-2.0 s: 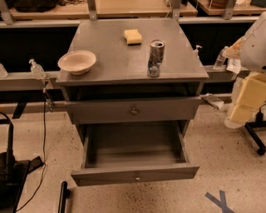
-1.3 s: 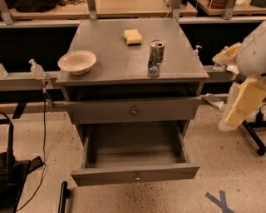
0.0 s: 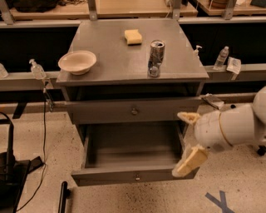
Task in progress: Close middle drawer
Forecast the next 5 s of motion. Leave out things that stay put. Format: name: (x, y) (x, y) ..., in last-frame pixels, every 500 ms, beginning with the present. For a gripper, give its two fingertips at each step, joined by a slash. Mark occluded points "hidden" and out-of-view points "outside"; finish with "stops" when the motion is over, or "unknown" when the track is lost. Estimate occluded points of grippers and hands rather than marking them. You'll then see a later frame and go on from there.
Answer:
robot gripper with yellow fingers: (179, 115)/(175, 174) (181, 144)/(178, 198) (185, 166)/(184, 211) (182, 166)/(182, 211) (174, 166)/(174, 211) (158, 185)/(158, 211) (148, 199)/(149, 204) (147, 196)/(148, 199) (147, 193)/(148, 195) (149, 189)/(150, 192) (155, 183)/(156, 186)

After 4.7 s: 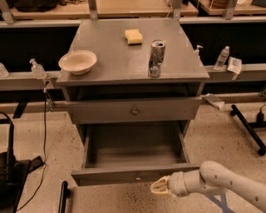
gray wooden drawer with knob: (135, 153) (135, 153) (135, 152) (135, 150) (134, 146) (134, 145) (134, 144) (134, 143) (134, 141) (134, 138) (133, 136)
robot gripper with yellow fingers: (151, 187)/(152, 190) (157, 181)/(158, 184) (159, 176)/(160, 179) (160, 173)/(161, 175) (160, 171)/(160, 173) (160, 168)/(160, 171) (160, 166)/(160, 168) (160, 164)/(160, 167) (158, 161)/(158, 163) (156, 158)/(157, 160) (155, 154)/(155, 157)

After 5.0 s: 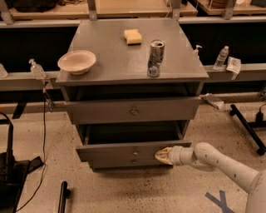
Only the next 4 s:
gray wooden drawer with knob: (133, 136) (133, 134) (133, 132) (133, 131) (133, 130) (133, 128) stops
robot gripper with yellow fingers: (155, 154)/(155, 157) (153, 152)/(154, 154) (153, 150)/(153, 152) (151, 148)/(152, 150) (150, 146)/(150, 148) (149, 144)/(150, 146) (149, 142)/(149, 144) (149, 144)/(150, 146) (151, 148)/(152, 150)

